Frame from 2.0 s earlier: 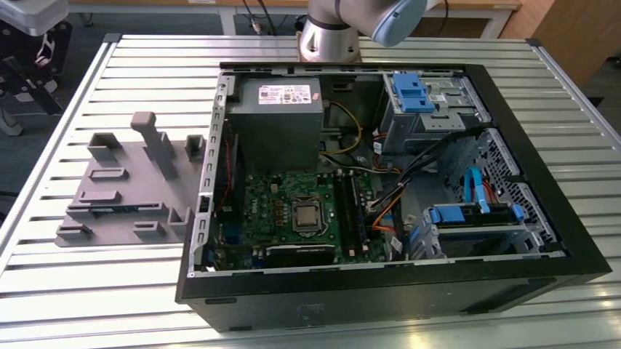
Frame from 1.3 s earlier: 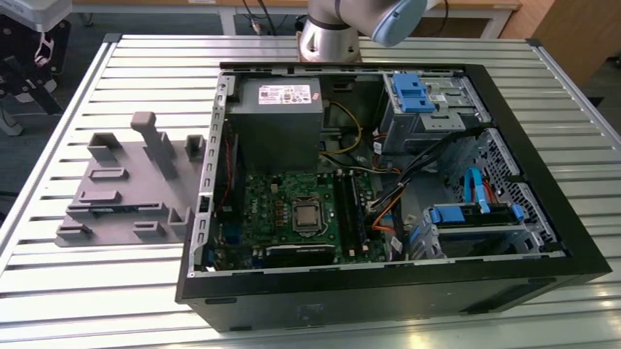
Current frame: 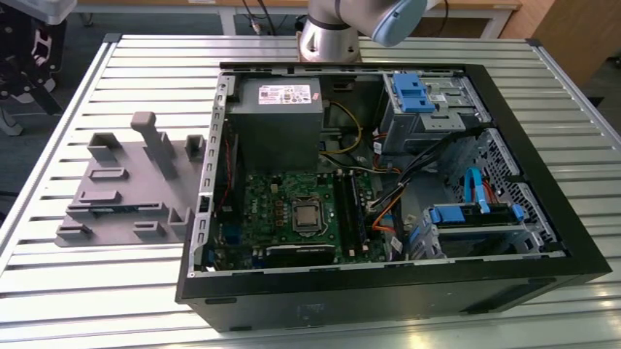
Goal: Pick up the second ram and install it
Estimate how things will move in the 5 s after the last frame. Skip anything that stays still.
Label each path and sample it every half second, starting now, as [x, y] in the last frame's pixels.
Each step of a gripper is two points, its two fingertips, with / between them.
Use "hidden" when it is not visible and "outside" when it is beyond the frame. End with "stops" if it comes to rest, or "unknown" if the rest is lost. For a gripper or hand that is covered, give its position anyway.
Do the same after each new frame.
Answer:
gripper: [51, 112]/[50, 112] [50, 112]/[50, 112] [50, 112]/[49, 112] [49, 112]/[49, 113] [48, 113]/[48, 113] [48, 113]/[48, 113] [48, 113]/[47, 114] [48, 113]/[47, 114] [51, 110]/[44, 119] [52, 111]/[44, 121] [55, 112]/[44, 126]

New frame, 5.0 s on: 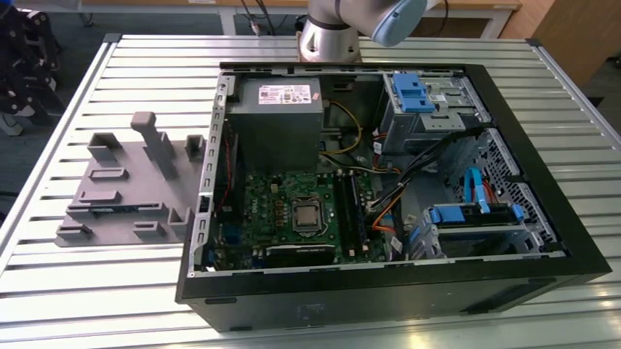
gripper: [55, 112]/[44, 126] [57, 115]/[46, 128] [58, 118]/[49, 131] [59, 117]/[48, 135] [59, 117]/[48, 135] [59, 117]/[48, 135] [60, 118]/[49, 136] [62, 120]/[51, 138] [64, 123]/[53, 140] stops

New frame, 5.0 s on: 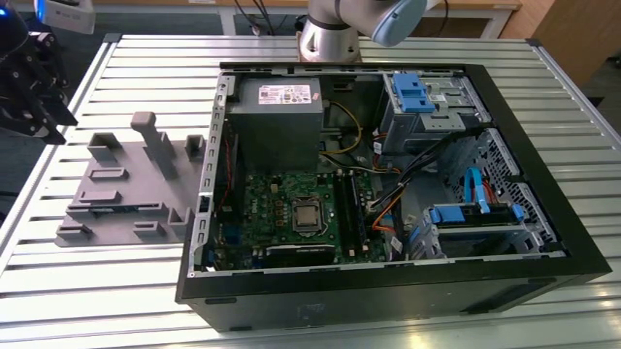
gripper: [67, 127]/[56, 144] [68, 128]/[58, 146] [69, 129]/[59, 147] [70, 130]/[60, 148] [71, 131]/[60, 148] [72, 133]/[62, 150] [73, 134]/[63, 151] [74, 135]/[63, 152] [75, 136]/[65, 153] [76, 137]/[66, 155] [77, 140]/[67, 158]

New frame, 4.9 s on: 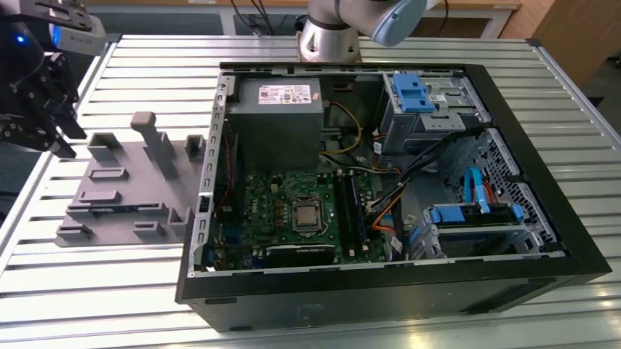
gripper: [77, 140]/[67, 157] [77, 145]/[67, 162] [76, 152]/[66, 170] [78, 158]/[69, 176] [81, 162]/[73, 179] [84, 166]/[76, 183] [87, 170]/[79, 187] [89, 173]/[82, 190] [90, 174]/[83, 191] [90, 174]/[84, 192] [93, 178]/[86, 196]

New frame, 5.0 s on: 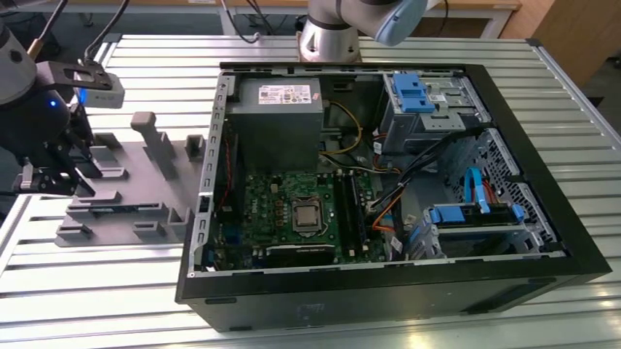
gripper: [93, 178]/[86, 196] [96, 182]/[89, 199] [99, 185]/[92, 202] [101, 188]/[95, 205] [103, 190]/[97, 207] [103, 190]/[97, 207] [103, 190]/[97, 207] [103, 191]/[97, 208] [105, 194]/[99, 211] [107, 198]/[102, 214] [110, 200]/[105, 217]

